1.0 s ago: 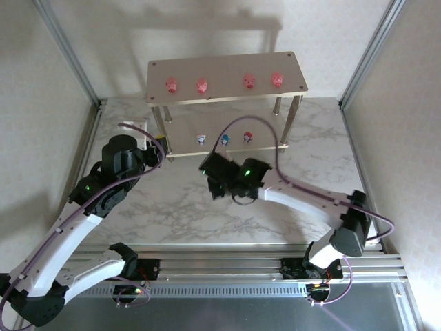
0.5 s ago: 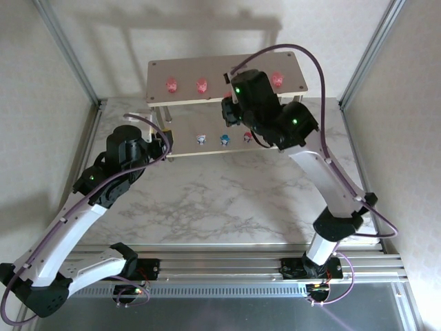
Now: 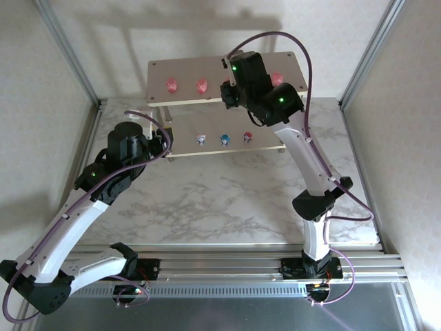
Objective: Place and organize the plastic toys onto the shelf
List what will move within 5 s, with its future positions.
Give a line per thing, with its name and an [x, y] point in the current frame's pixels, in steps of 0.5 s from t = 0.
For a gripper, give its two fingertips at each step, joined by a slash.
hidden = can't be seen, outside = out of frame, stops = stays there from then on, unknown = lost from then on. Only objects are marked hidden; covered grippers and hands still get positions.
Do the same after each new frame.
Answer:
robot's left gripper: [152, 127]/[167, 128] [150, 126]/[165, 127] [150, 126]/[165, 126] [150, 126]/[164, 126] [148, 125]/[162, 126] [147, 125]/[162, 125] [146, 132]/[161, 132] [129, 140]/[144, 137] [114, 156]/[139, 147] [113, 169]/[137, 160] [117, 161]/[141, 156]
robot's right gripper: [229, 88]/[233, 87] [226, 90]/[230, 89] [227, 88]/[231, 87] [222, 87]/[231, 85] [222, 87]/[233, 83] [217, 86]/[235, 81] [236, 77]/[258, 72] [308, 143]/[334, 145] [311, 167]/[336, 179] [309, 169]/[333, 181] [309, 170]/[332, 181]

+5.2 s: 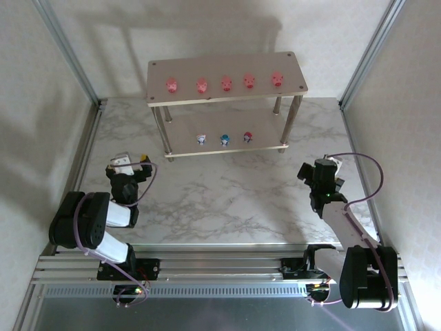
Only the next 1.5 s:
robot's right gripper: [309, 168]/[331, 179] [300, 164]/[323, 172] [292, 158]/[315, 162] [292, 159]/[315, 162]

